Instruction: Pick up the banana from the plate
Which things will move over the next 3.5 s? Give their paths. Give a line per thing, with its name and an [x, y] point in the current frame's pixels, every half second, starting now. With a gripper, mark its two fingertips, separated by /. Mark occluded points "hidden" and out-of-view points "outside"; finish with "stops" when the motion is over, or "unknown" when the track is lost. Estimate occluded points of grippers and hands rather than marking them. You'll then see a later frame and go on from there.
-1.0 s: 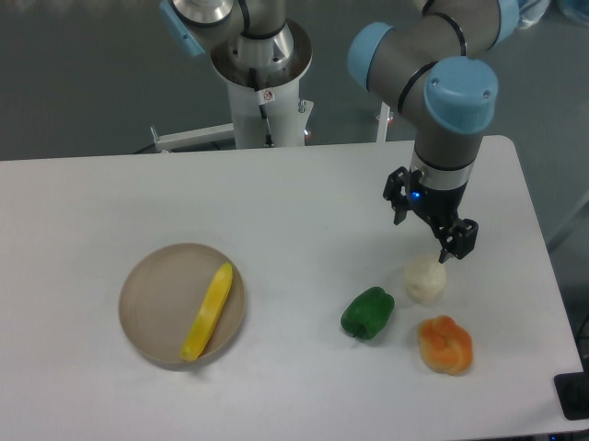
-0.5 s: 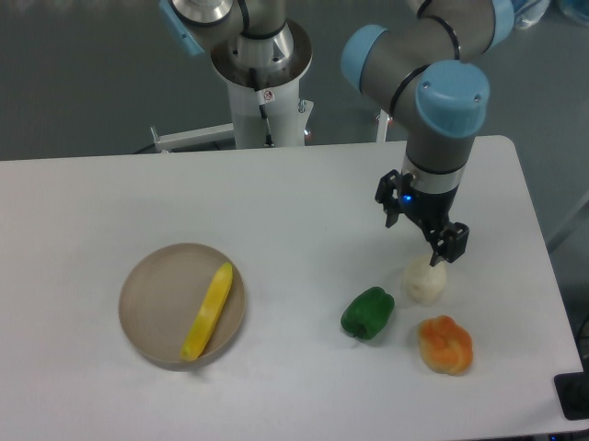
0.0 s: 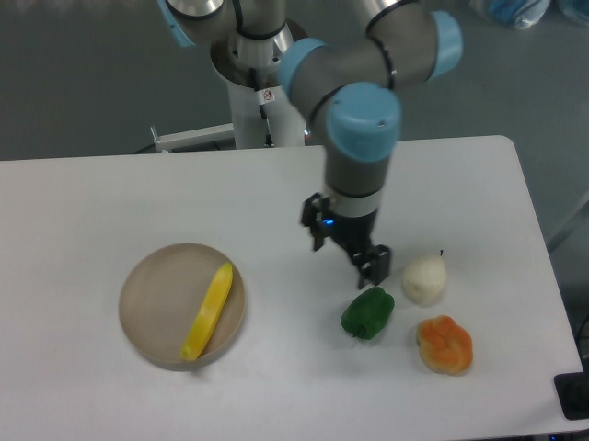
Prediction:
yellow banana: [208, 311] [208, 311] [208, 311] [208, 311] [206, 307] [241, 287] [313, 255] [375, 228]
gripper: [363, 284]/[322, 248] [276, 323]/[232, 296] [239, 357]/[189, 341] [205, 360]/[173, 348] [182, 350]/[182, 350] [213, 328]/[213, 328] [298, 291]/[298, 291] [360, 261]/[360, 261]

